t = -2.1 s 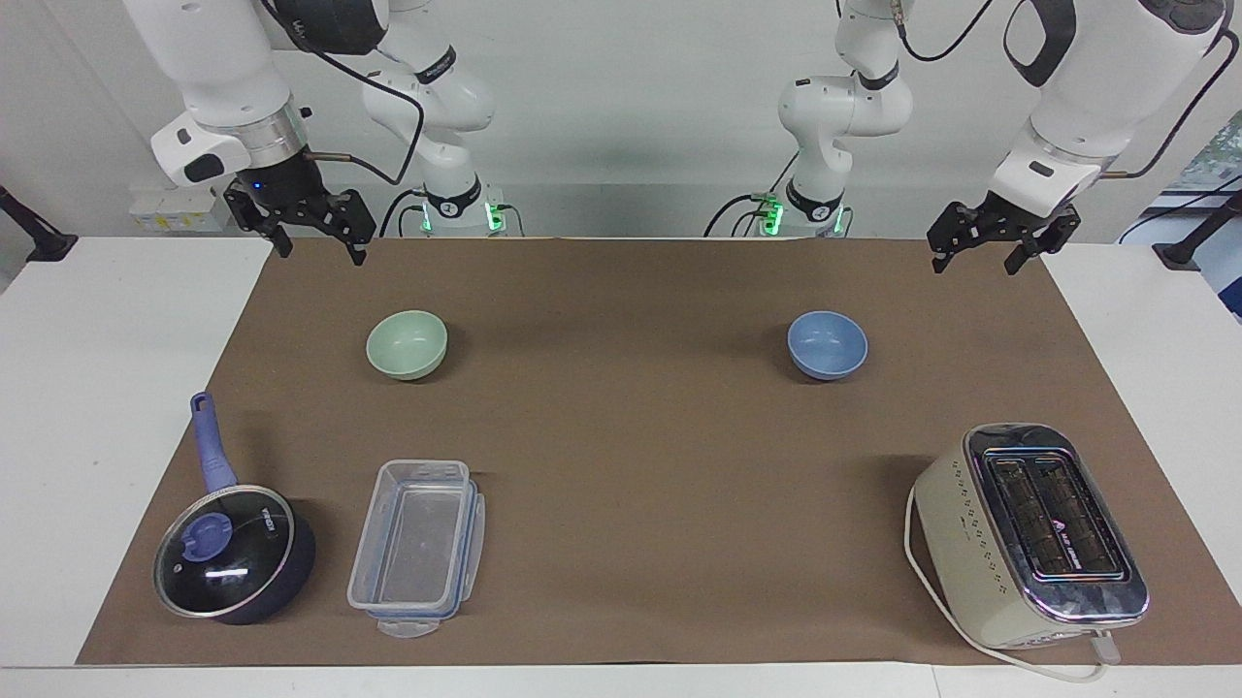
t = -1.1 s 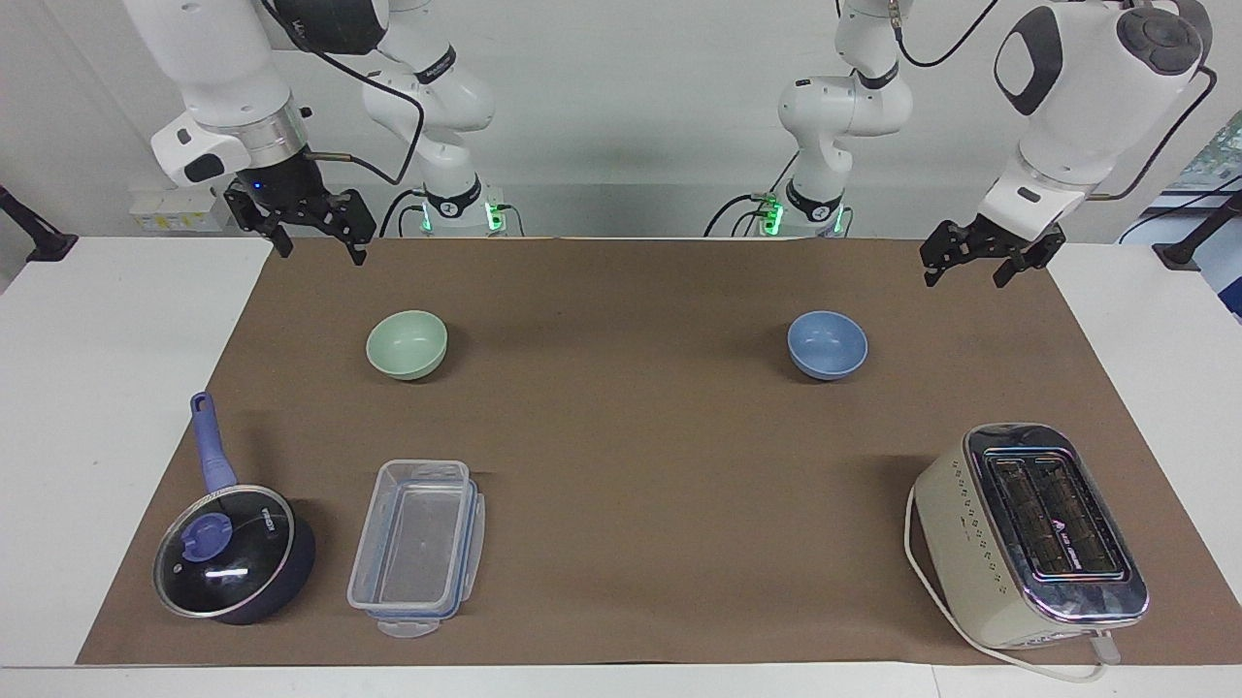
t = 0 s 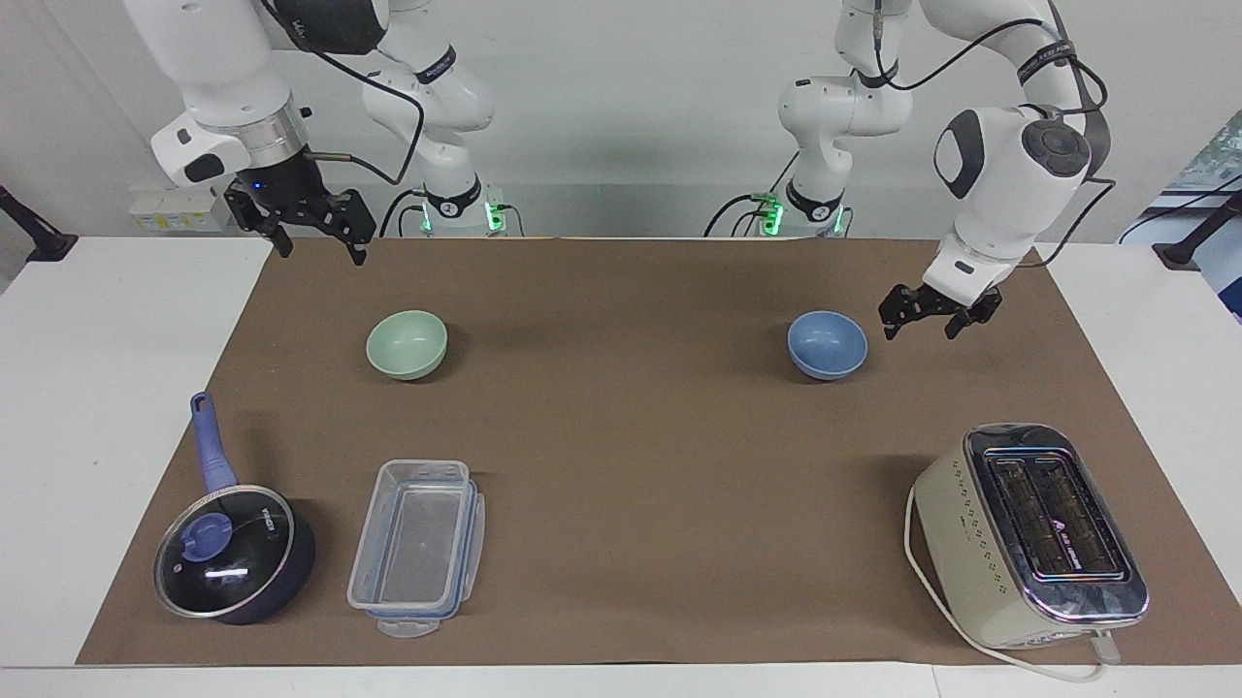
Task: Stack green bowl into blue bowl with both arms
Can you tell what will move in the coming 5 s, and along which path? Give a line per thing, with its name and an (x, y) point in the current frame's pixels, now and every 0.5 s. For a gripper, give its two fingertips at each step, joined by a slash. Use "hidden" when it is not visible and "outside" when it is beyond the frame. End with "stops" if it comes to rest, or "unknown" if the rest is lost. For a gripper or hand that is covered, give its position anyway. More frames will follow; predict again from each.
blue bowl: (827, 345) (827, 345) (827, 345) (827, 345) (826, 358) (834, 356) (832, 347) (775, 344) (704, 342) (664, 338) (658, 334)
robot's left gripper: (893, 336)/(949, 334) (863, 350)/(914, 345) (839, 358)/(887, 353) (837, 366)/(867, 364) (854, 368)/(858, 367) (869, 365)/(872, 365) (870, 355)/(873, 355) (811, 351)/(814, 351) (736, 356)/(739, 356) (693, 349)/(696, 349) (680, 348)/(709, 349)

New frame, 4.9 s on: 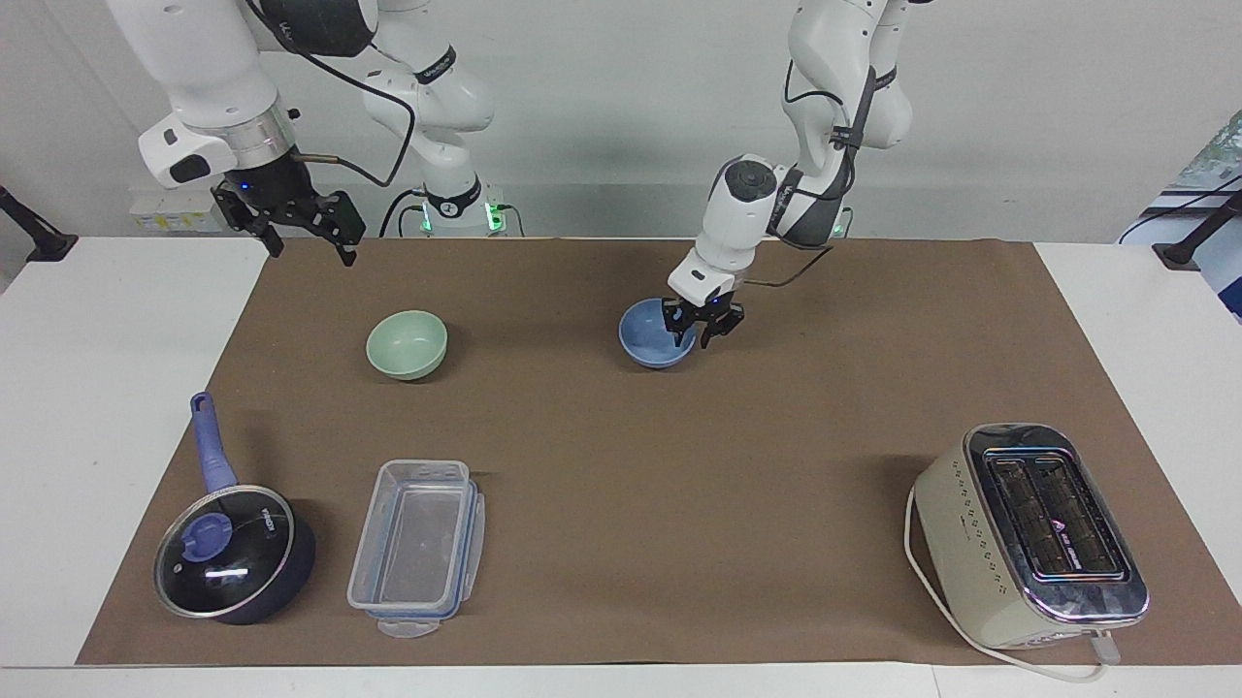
green bowl: (406, 345) (406, 345) (406, 345) (406, 345) (406, 345) (406, 345) (406, 345) (406, 345) (423, 336) (483, 317) (565, 301)
robot's left gripper: (678, 346)/(700, 347) (721, 362)/(770, 359) (806, 363)/(857, 360) (888, 343)/(944, 345) (936, 315)/(998, 315) (955, 295)/(1021, 293) (950, 295)/(1015, 293) (940, 282)/(1004, 281) stops
robot's right gripper: (280, 251)/(348, 260) (284, 251)/(351, 260) (296, 261)/(362, 268) (308, 287)/(368, 293) (319, 312)/(374, 315) (335, 330)/(386, 334) (349, 344)/(397, 346) (368, 348)/(382, 348) (383, 337)/(386, 337) (441, 317)/(444, 317) (535, 299)/(538, 299)

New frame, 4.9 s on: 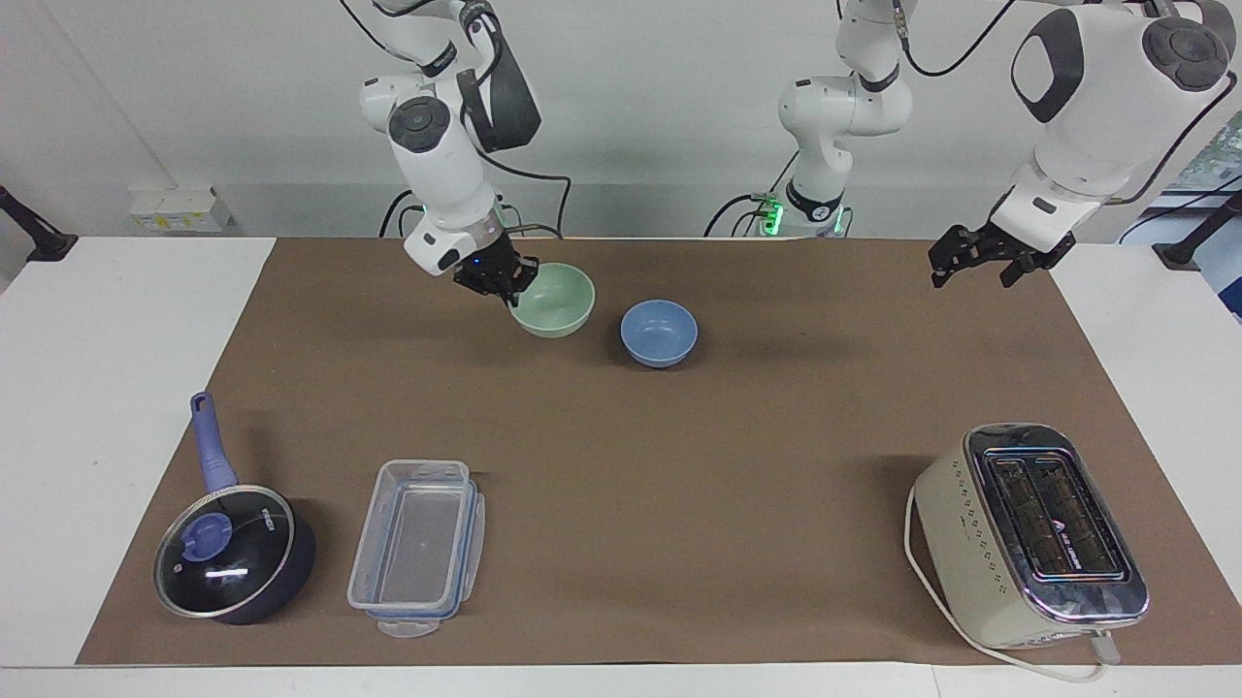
green bowl: (551, 301) (619, 302) (654, 309) (659, 319) stops
robot's right gripper: (515, 302)/(518, 302) (600, 301)/(603, 301) (617, 314)/(620, 314) (621, 328)/(624, 327) (616, 328)/(630, 327) (605, 325)/(640, 322) (507, 312)/(562, 313) (374, 283)/(432, 293) (295, 237)/(360, 249) stops

